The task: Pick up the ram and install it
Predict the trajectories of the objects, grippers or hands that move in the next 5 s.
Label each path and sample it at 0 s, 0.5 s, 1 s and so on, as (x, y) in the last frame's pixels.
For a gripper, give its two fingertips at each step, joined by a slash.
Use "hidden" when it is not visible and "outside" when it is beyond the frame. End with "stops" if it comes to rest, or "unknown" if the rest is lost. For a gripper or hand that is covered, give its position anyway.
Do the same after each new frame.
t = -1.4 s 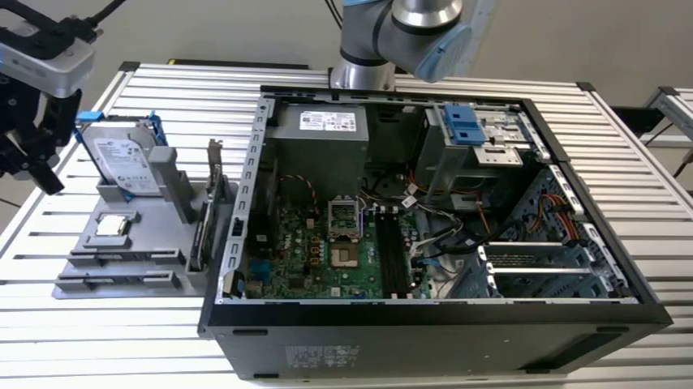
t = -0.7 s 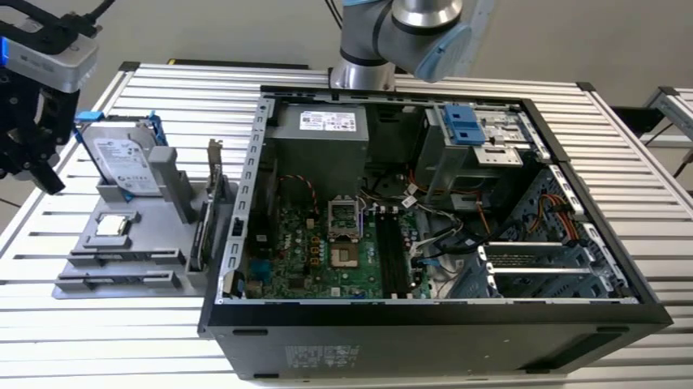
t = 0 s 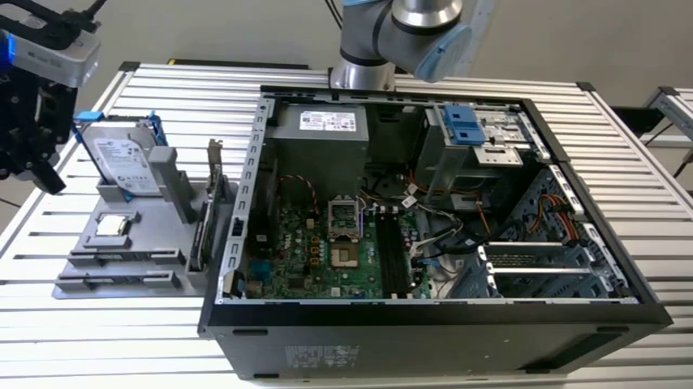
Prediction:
gripper: (55, 186)/(55, 186) (55, 186)/(55, 186) (55, 186)/(55, 186) (55, 186)/(55, 186) (56, 185)/(56, 185) (56, 185)/(56, 185) (57, 185)/(57, 185) (57, 185)/(57, 185) (57, 185)/(57, 185) (57, 185)/(57, 185) (74, 147)/(23, 209)

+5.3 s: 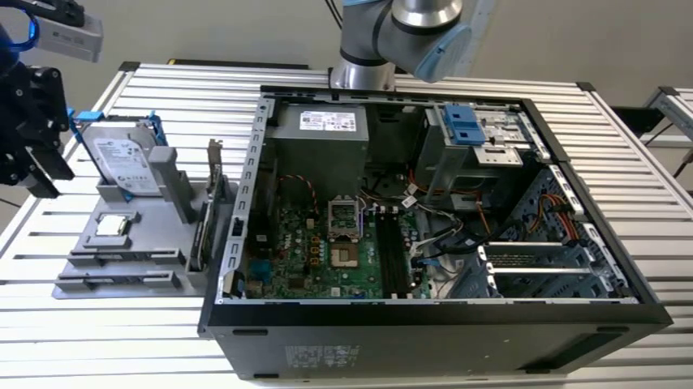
gripper: (74, 147)/(23, 209) (74, 147)/(23, 209) (74, 147)/(23, 209) (72, 147)/(28, 211) (70, 149)/(33, 212) (70, 149)/(33, 212) (72, 151)/(36, 214) (73, 154)/(38, 217) (75, 156)/(39, 219) stops

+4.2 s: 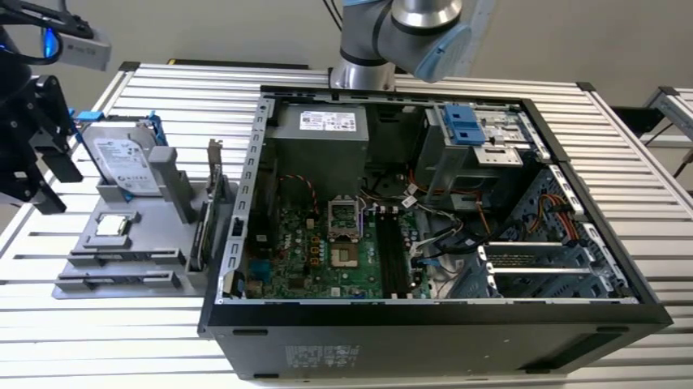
gripper: (75, 157)/(40, 220) (76, 159)/(41, 221) (77, 161)/(42, 223) (78, 163)/(44, 225) (79, 165)/(45, 227) (80, 167)/(46, 229) (81, 169)/(48, 231) (82, 171)/(49, 233) (83, 173)/(50, 235) stops

